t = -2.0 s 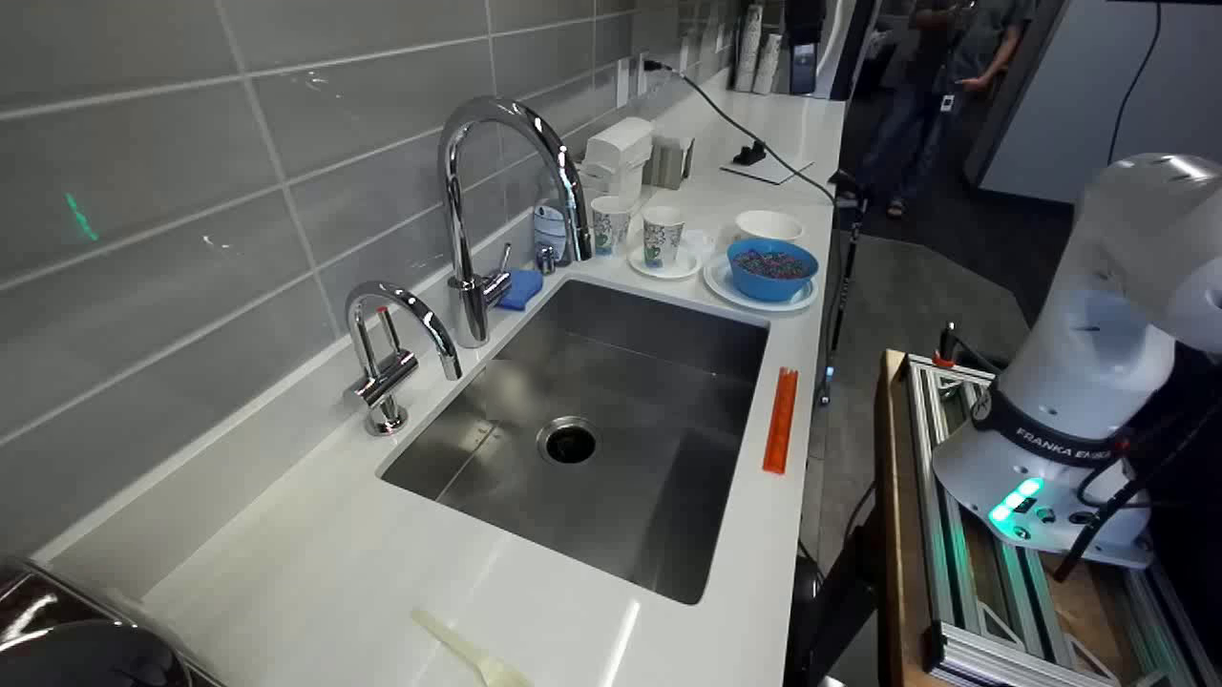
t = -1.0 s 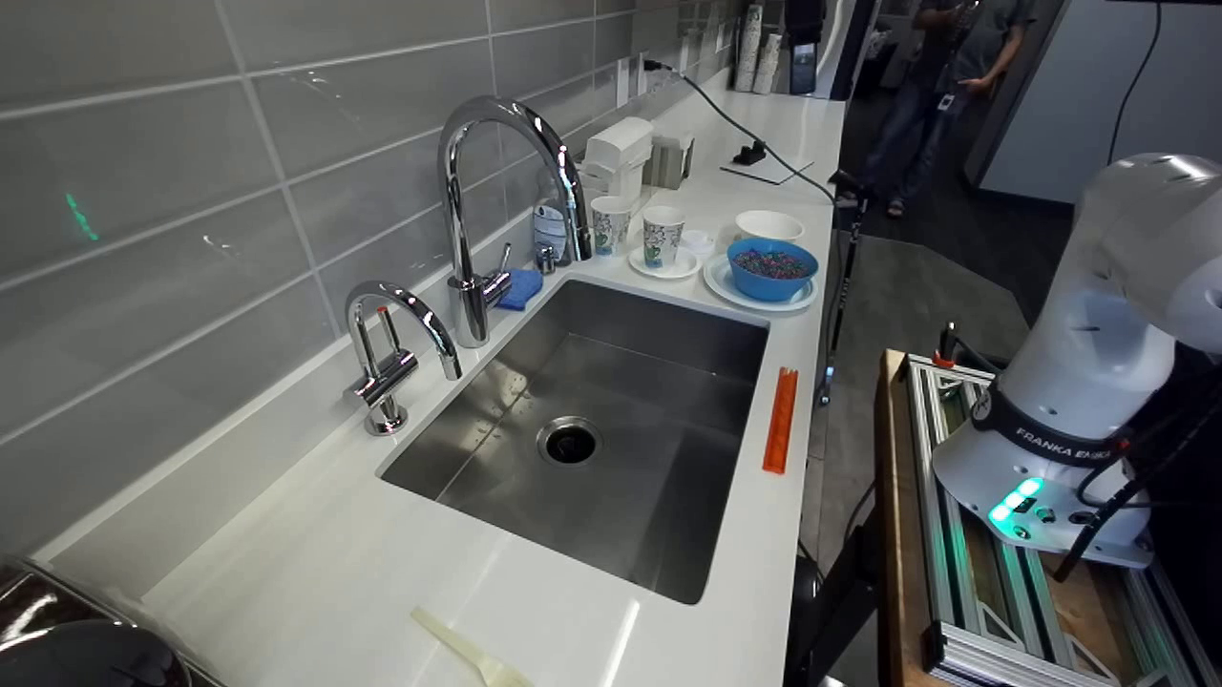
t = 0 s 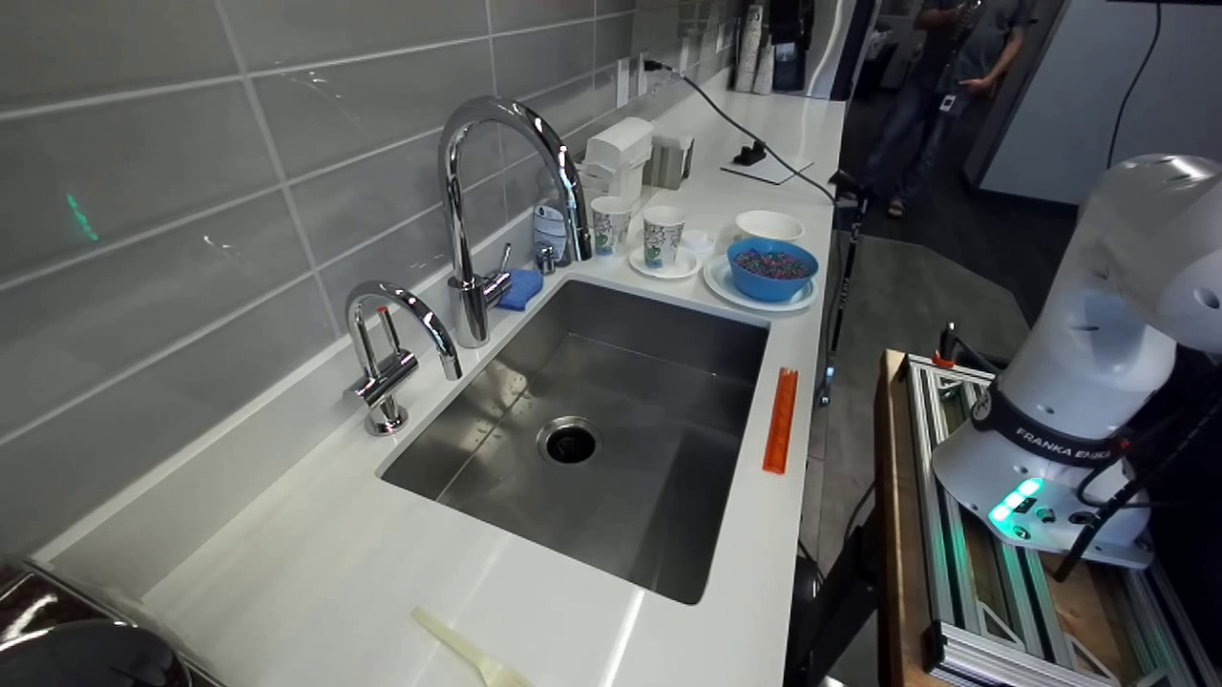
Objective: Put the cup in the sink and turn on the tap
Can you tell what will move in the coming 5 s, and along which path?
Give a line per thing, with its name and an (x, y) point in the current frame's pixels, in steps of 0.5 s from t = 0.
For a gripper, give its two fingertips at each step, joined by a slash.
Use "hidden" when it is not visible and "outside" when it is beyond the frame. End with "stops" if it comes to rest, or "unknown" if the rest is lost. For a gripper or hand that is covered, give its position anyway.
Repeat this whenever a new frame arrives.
gripper: (793, 91)/(785, 91) (769, 89)/(749, 87) (704, 100)/(665, 93) (695, 115)/(654, 110) (700, 131)/(659, 128) (700, 142)/(659, 142) (696, 172)/(659, 177) (704, 186)/(668, 191) (706, 199)/(670, 205) (701, 211)/(668, 217) (688, 218)/(675, 221)

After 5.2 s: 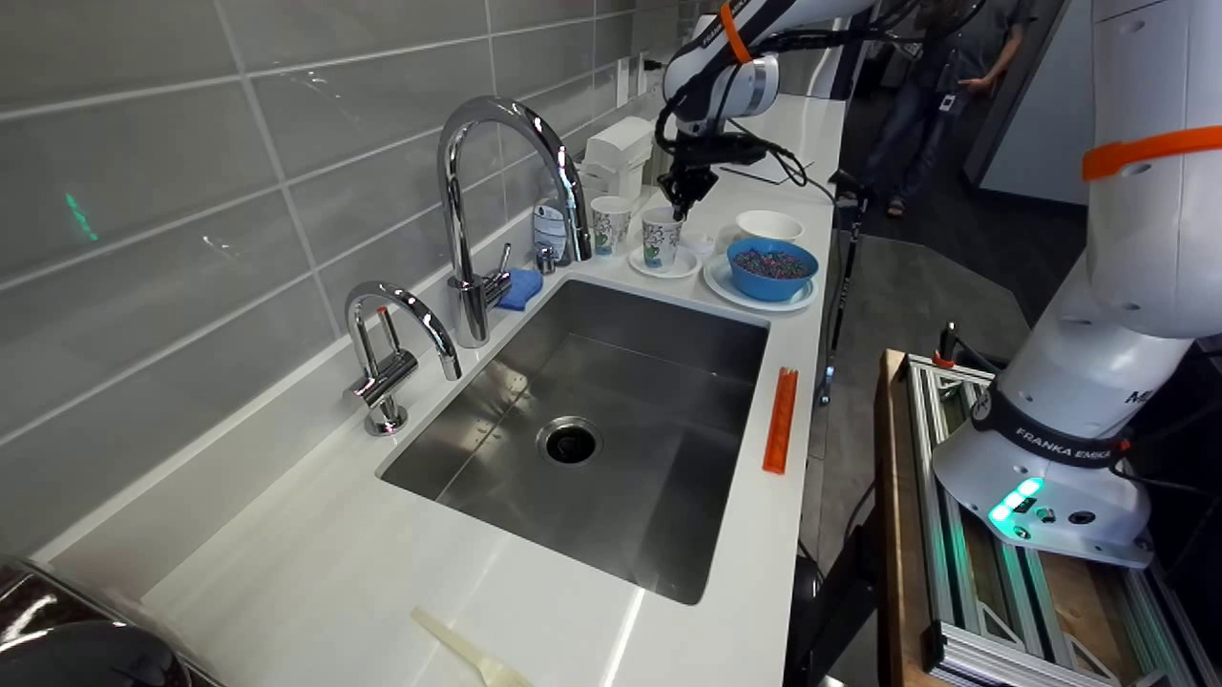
patterned paper cup: (661, 237) (659, 235) (657, 231) (660, 213) (663, 191) (659, 164) (640, 156) (646, 194) (651, 240) (655, 287) (655, 296)
gripper: (683, 219)/(678, 220) (679, 217)/(678, 217) (677, 214)/(676, 214) (679, 200)/(678, 200) (684, 170)/(683, 170) (679, 140)/(678, 140) (659, 135)/(658, 135) (662, 167)/(661, 167) (668, 225)/(668, 225) (667, 263)/(666, 264) (665, 268)/(665, 268)

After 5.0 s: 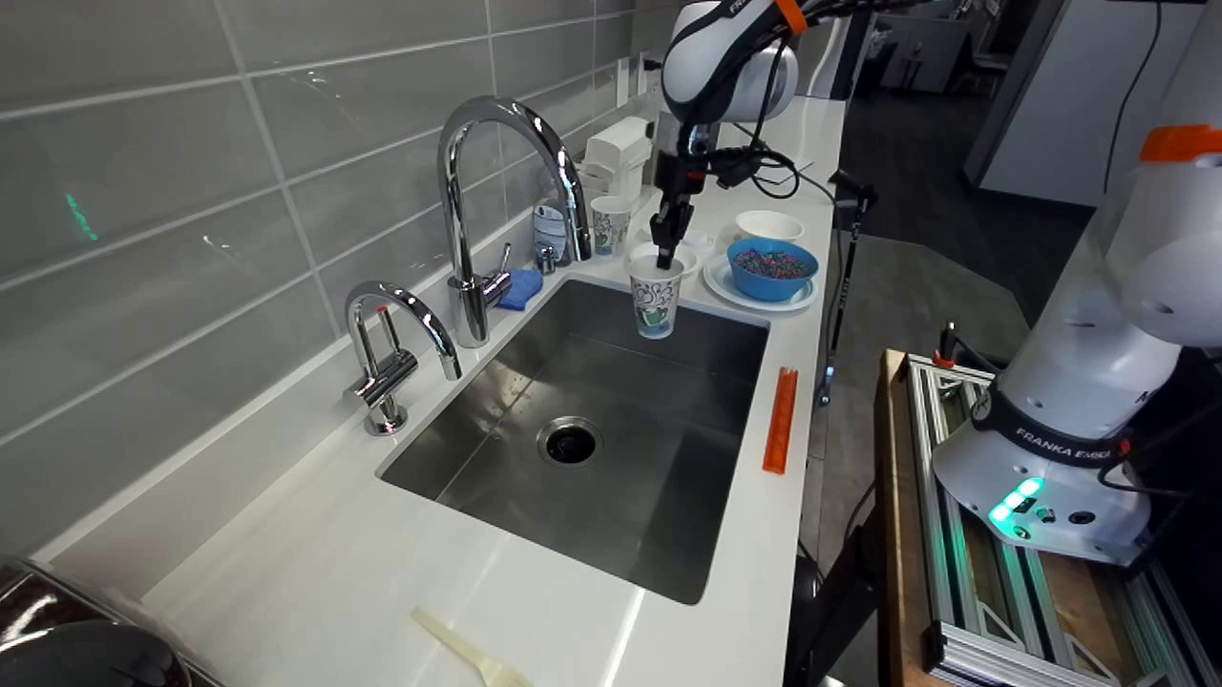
patterned paper cup: (655, 296) (651, 349) (647, 378) (639, 395) (634, 418) (626, 430) (620, 434) (609, 429) (596, 422) stops
gripper: (665, 268)/(665, 268) (656, 321)/(655, 322) (652, 345)/(651, 346) (645, 360)/(644, 361) (638, 387)/(638, 389) (632, 399)/(631, 400) (624, 402)/(624, 403) (615, 401)/(615, 402) (604, 393)/(604, 394) stops

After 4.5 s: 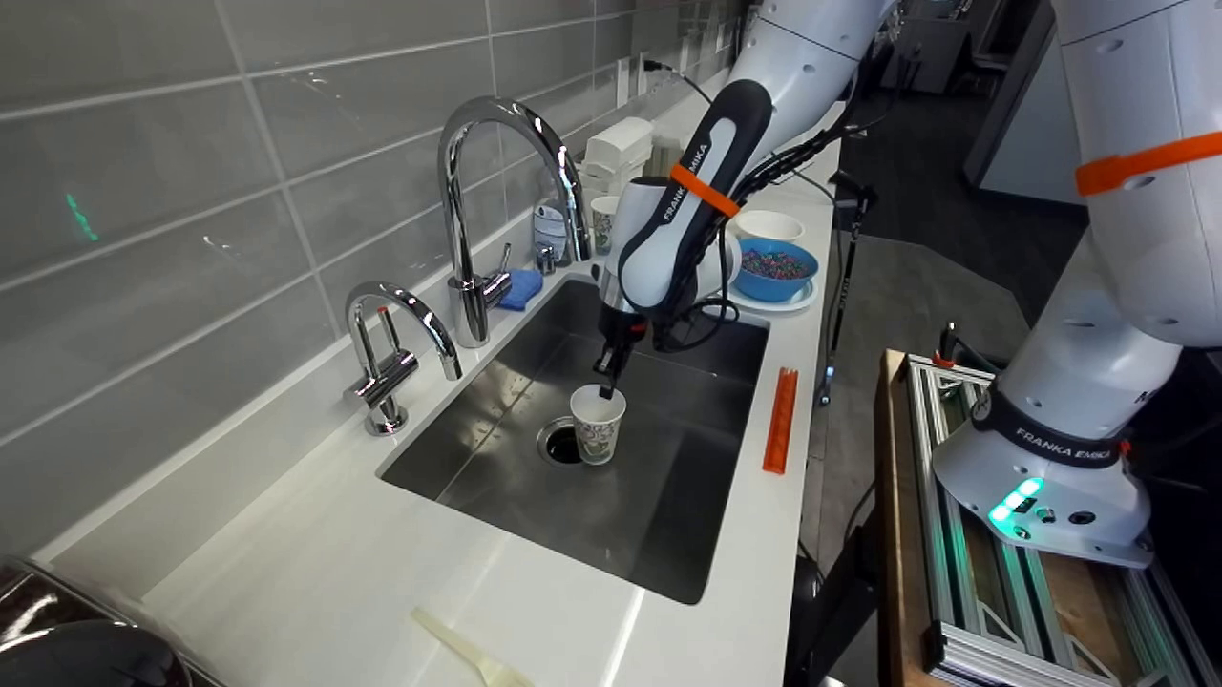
gripper: (606, 394)/(605, 395) (606, 395)/(606, 396) (607, 395)/(601, 402) (613, 385)/(596, 407) (611, 390)/(598, 409) (610, 404)/(608, 407) (610, 405)/(610, 406) (611, 405)/(610, 406) (618, 406)/(618, 407) (619, 408)/(619, 409) (621, 410)/(618, 423)

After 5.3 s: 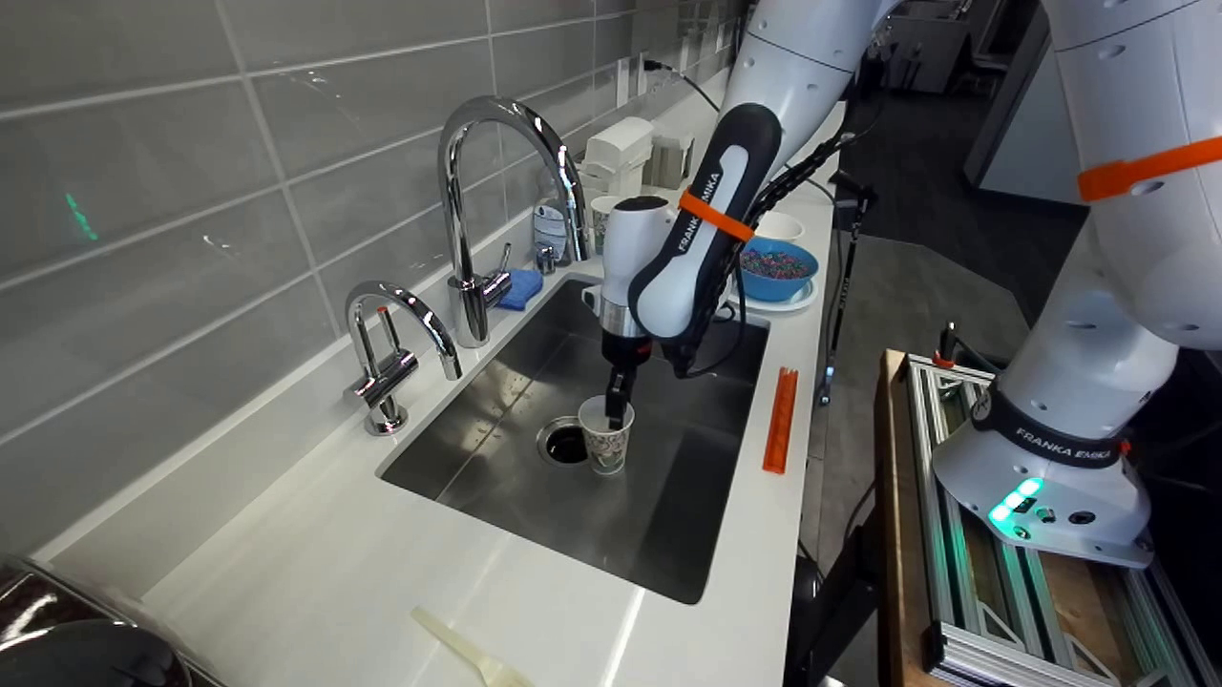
gripper: (622, 404)/(616, 427) (623, 385)/(611, 416) (626, 352)/(608, 376) (610, 305)/(586, 319) (572, 266)/(544, 275) (546, 244)/(515, 248) (533, 240)/(501, 241) (529, 243)/(502, 243) (521, 243)/(504, 244) (526, 241)/(502, 242) (532, 248)/(504, 248)

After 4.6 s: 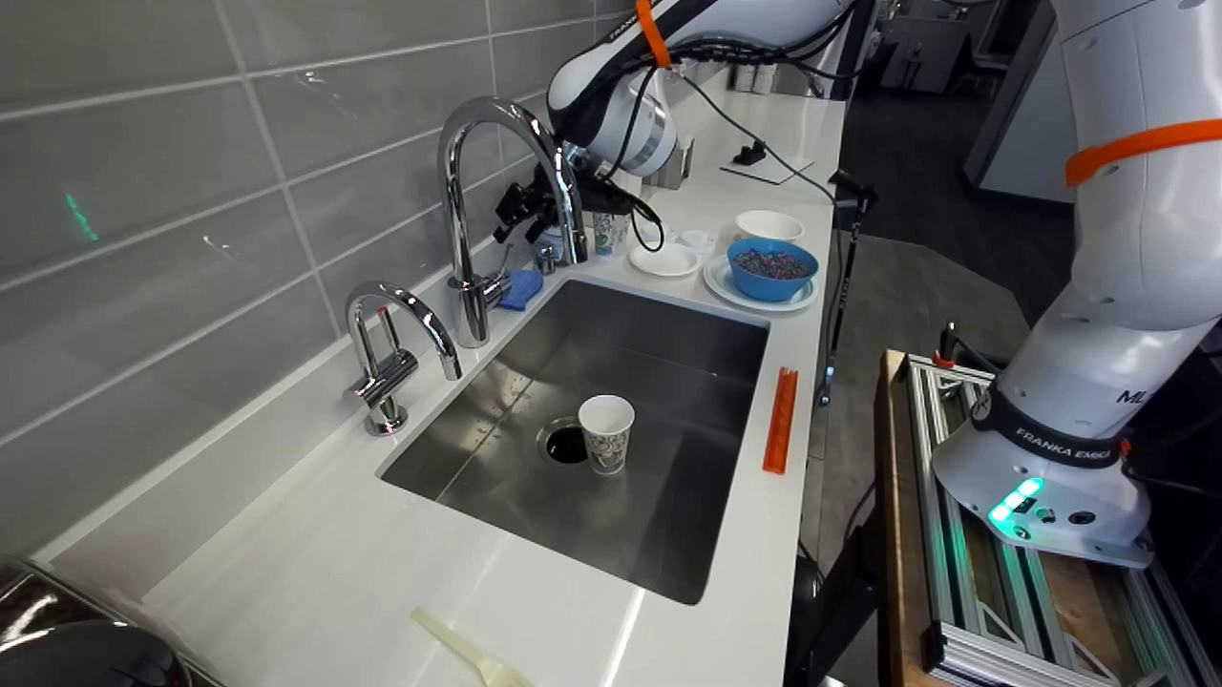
gripper: (528, 240)/(500, 240) (533, 250)/(507, 250) (533, 253)/(512, 254) (534, 252)/(513, 254) (533, 252)/(513, 254) (533, 252)/(513, 254) (541, 240)/(516, 242) (598, 243)/(571, 249) (658, 271)/(644, 286) (681, 281)/(677, 301) (683, 276)/(684, 297)

